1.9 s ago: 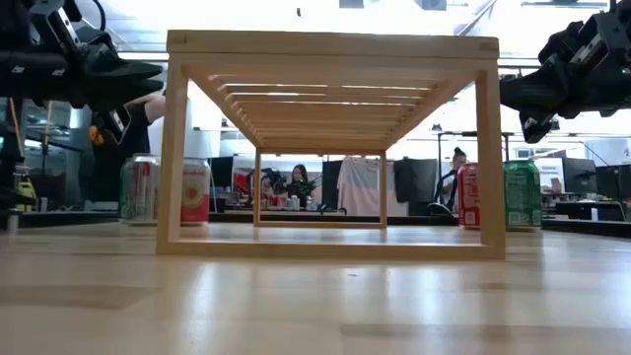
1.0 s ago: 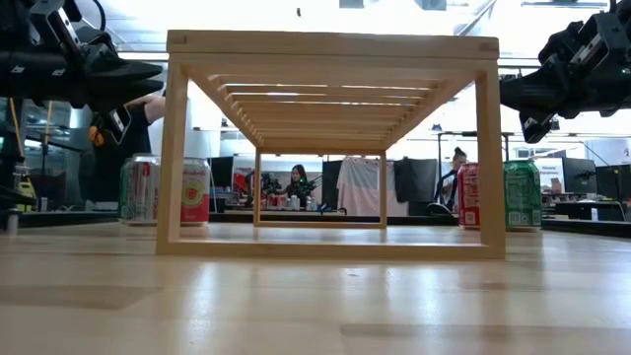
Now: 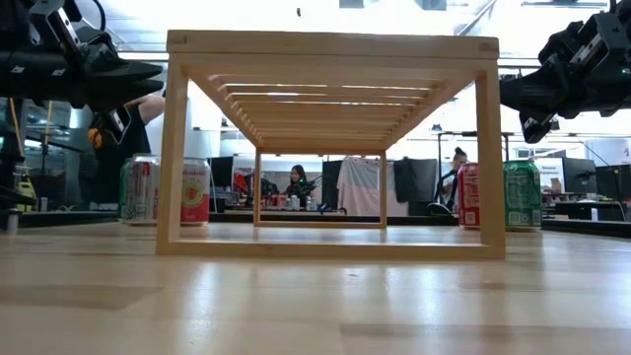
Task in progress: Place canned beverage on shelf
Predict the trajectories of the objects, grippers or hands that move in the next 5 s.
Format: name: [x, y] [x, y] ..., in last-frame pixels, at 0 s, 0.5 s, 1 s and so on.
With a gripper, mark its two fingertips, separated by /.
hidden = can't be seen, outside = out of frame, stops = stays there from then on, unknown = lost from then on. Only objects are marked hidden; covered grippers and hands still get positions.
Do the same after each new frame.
red Coca-Cola can: [476, 196] [476, 196] [476, 196] [476, 196] [476, 196] [476, 196] [476, 196] [471, 191] [462, 181] hidden [392, 8]
robot's right gripper: [485, 105]/[485, 105] [485, 105]/[485, 105] [482, 71]/[482, 71] outside/[473, 17] [416, 74]/[446, 95] [451, 153]/[491, 152] [457, 176]/[495, 170] [453, 192]/[490, 185] [453, 188]/[480, 184] [420, 102]/[441, 107] outside/[401, 6]

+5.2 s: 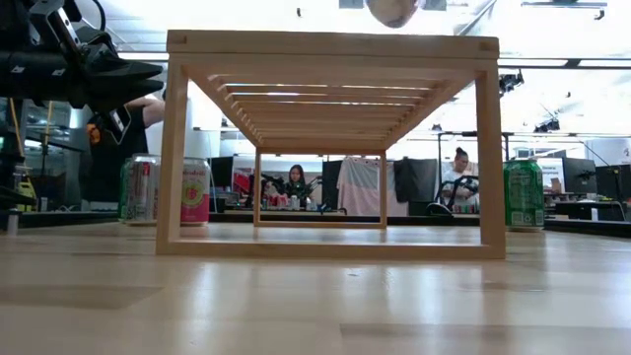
red Coca-Cola can: [392, 8] [401, 11] [409, 14] [408, 16] [407, 17] [407, 17] [407, 17] [407, 17] [399, 17] [364, 16] [322, 15]
robot's right gripper: outside outside/[422, 14] outside/[409, 28] outside/[406, 34] outside outside outside/[446, 9] [433, 37]/[433, 37] [434, 37]/[434, 37] [399, 41]/[399, 41] [359, 45]/[359, 45]

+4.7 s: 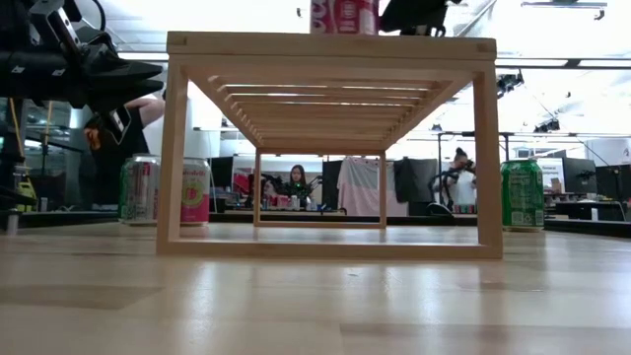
red Coca-Cola can: [344, 16] [307, 15] [294, 14] [277, 14] [259, 14] [250, 15] stops
robot's right gripper: [382, 45]/[382, 45] [346, 45]/[346, 45] [341, 33]/[341, 33] [325, 37]/[325, 37] [300, 37]/[300, 37] [292, 37]/[292, 37] [296, 32]/[296, 32] outside [524, 15]/[512, 33] outside/[503, 9] outside

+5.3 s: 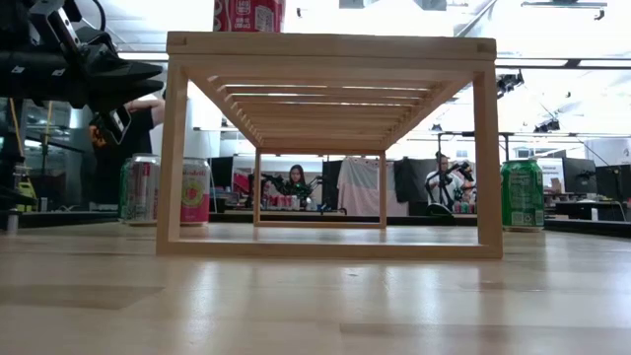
robot's left gripper: [165, 86]/[165, 86] [165, 86]/[165, 86] [165, 86]/[165, 86] [165, 86]/[165, 86] [165, 86]/[165, 86] [165, 86]/[165, 86] [165, 86]/[165, 86] [165, 86]/[165, 86] [170, 71]/[170, 71] [156, 11]/[155, 8] outside

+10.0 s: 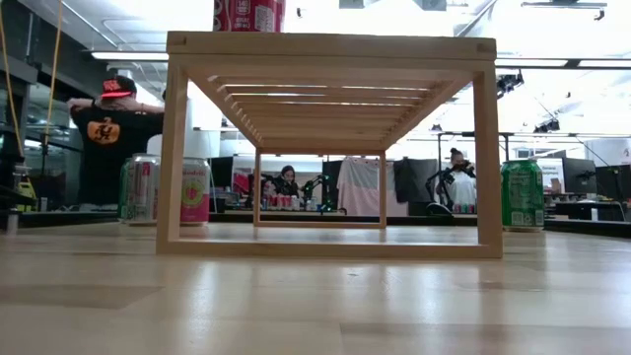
red soda can: hidden hidden hidden [340, 11] [337, 15] [336, 16] [336, 16] [335, 16] [332, 16] [325, 16] [319, 15]
robot's left gripper: outside outside outside outside outside outside outside outside [198, 7]/[198, 6] [205, 26]/[205, 26] [208, 31]/[208, 31]
robot's right gripper: outside outside outside outside outside/[313, 9] outside outside outside [372, 23]/[372, 23] [366, 12]/[366, 12] [361, 4]/[361, 4]

